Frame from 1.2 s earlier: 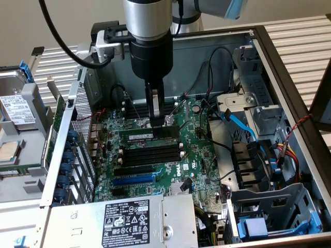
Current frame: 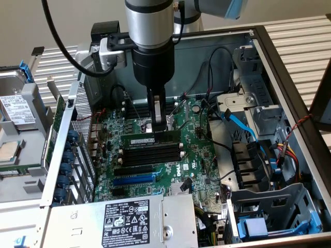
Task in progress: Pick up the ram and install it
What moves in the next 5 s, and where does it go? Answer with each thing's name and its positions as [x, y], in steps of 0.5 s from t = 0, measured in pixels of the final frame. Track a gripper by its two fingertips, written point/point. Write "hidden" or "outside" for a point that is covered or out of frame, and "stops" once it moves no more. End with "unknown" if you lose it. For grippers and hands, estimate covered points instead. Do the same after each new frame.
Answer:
green RAM stick: [151, 139] [151, 141] [151, 142] [151, 144] [152, 144] stops
black robot gripper: [160, 136]/[159, 133] [160, 138]/[159, 135] [160, 140]/[160, 137] [160, 142]/[160, 139] [160, 142]/[160, 139] [160, 142]/[160, 139] stops

